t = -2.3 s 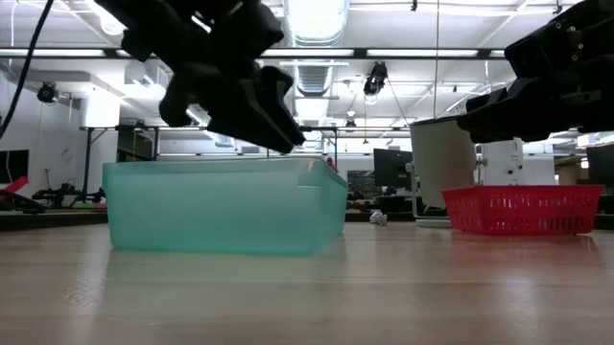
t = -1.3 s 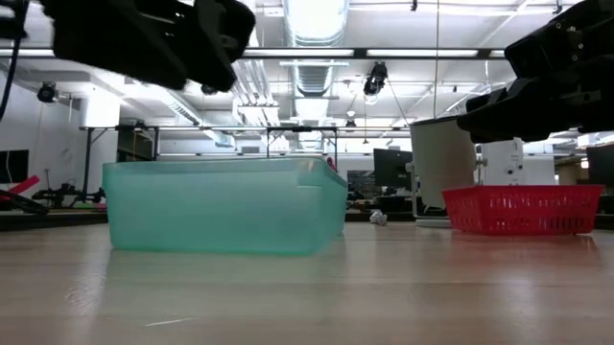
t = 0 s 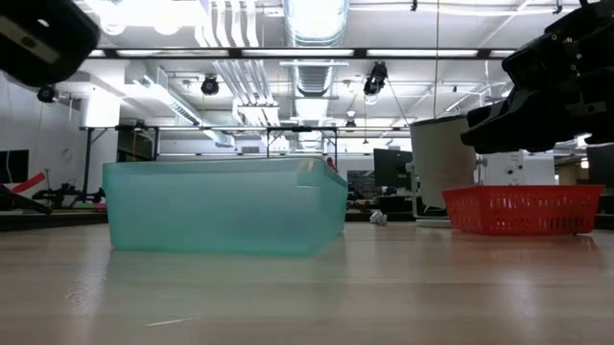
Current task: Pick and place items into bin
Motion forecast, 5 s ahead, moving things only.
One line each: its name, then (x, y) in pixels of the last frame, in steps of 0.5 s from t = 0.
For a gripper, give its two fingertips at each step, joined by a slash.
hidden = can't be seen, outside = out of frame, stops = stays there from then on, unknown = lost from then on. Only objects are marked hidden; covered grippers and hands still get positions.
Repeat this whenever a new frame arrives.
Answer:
robot's right gripper: (460, 142)/(460, 142) (460, 141)/(460, 141) (459, 136)/(459, 136) (458, 135)/(458, 135) (458, 135)/(458, 135) (458, 135)/(458, 135) (457, 129)/(457, 129) stops

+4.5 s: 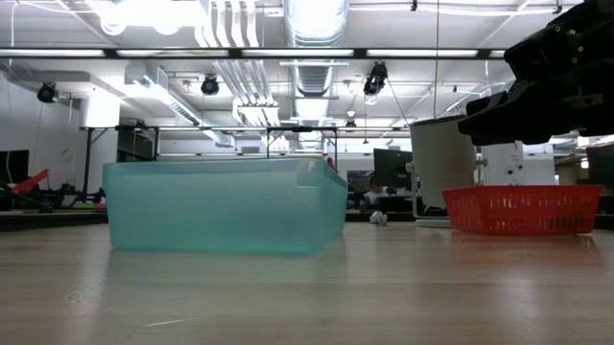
coiled white cable: hidden hidden hidden (1, 56) (154, 59) (250, 96) hidden hidden hidden hidden hidden
robot's left gripper: outside outside outside outside (168, 88)/(162, 88) (257, 104)/(254, 105) (279, 159)/(278, 159) (271, 189)/(271, 190) (258, 210)/(257, 211) (257, 211)/(256, 212) (255, 213)/(247, 213)

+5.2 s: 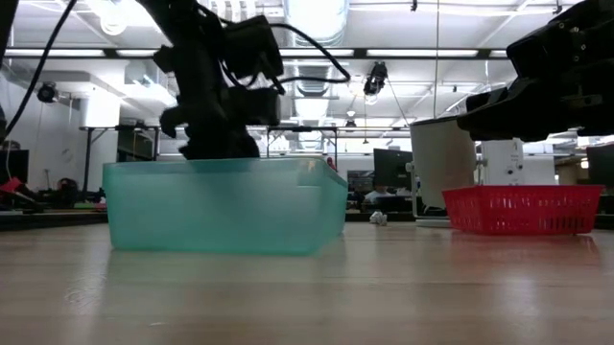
robot's left gripper: (243, 206)/(232, 204) (208, 138)/(194, 125) (119, 75)/(83, 36) outside outside outside outside outside outside outside outside
robot's right gripper: (456, 125)/(456, 125) (457, 132)/(457, 132) (457, 131)/(457, 131) (456, 128)/(456, 128) (454, 119)/(454, 119) (452, 110)/(452, 110) stops

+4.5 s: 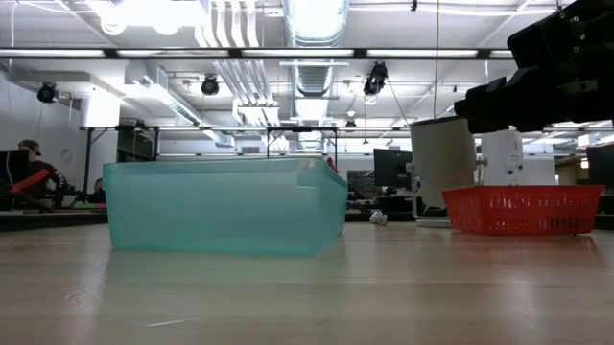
pink plug adapter: hidden hidden hidden (70, 50) (103, 23) (168, 9) (199, 4) (210, 2) (222, 3) (226, 1) (230, 1)
robot's left gripper: outside outside outside (76, 51)/(34, 36) (117, 33)/(85, 19) (180, 8)/outside (206, 12)/outside (221, 9)/outside (233, 2)/outside outside (236, 3)/outside
robot's right gripper: (452, 110)/(452, 110) (452, 110)/(452, 110) (449, 99)/(449, 99) (414, 40)/(414, 40) (313, 54)/(310, 48) (258, 13)/outside outside (230, 6)/outside outside outside outside

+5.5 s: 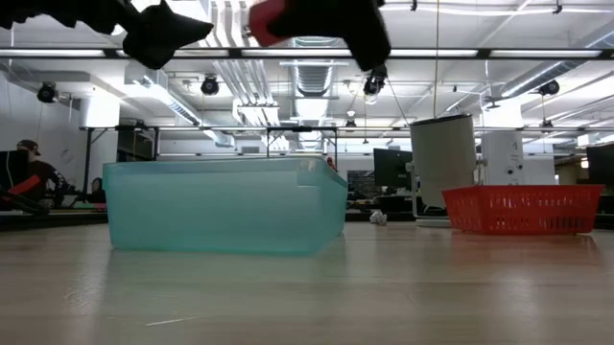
pink plug adapter: (272, 21) (369, 37) (421, 22) (440, 39) (457, 86) (489, 132) (513, 163) (517, 184) (518, 205) (518, 218) (518, 218)
robot's left gripper: (213, 29)/outside (202, 49)/(173, 13) (207, 59)/(193, 46) (203, 73)/(194, 65) (204, 72)/(197, 64) (205, 74)/(198, 68) (205, 74)/(198, 68) (205, 74)/(197, 68) (204, 78)/(196, 73) stops
robot's right gripper: (268, 29)/(269, 12) (362, 43)/(360, 37) (423, 22)/(419, 25) (424, 26)/(429, 34) (442, 76)/(451, 82) (477, 132)/(490, 136) (506, 167)/(519, 168) (506, 167)/(522, 169) (505, 167)/(522, 169) (430, 131)/(455, 148) (387, 107)/(407, 125)

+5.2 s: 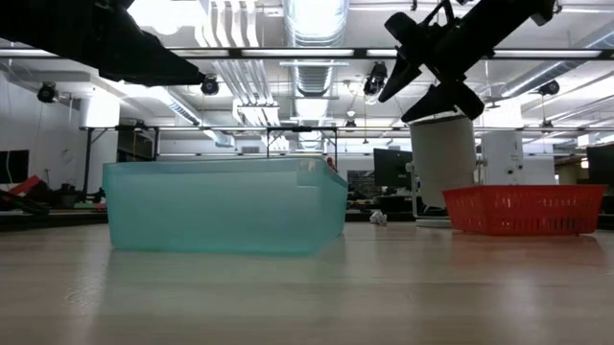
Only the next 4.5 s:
robot's right gripper: (379, 105)/(399, 122) (346, 131)/(367, 143) (318, 134)/(340, 137) (330, 154)/(349, 152) (348, 188)/(364, 182) (362, 197)/(377, 190) (372, 214)/(388, 208) (372, 226)/(389, 221) (372, 226)/(381, 224) (376, 219)/(377, 219)

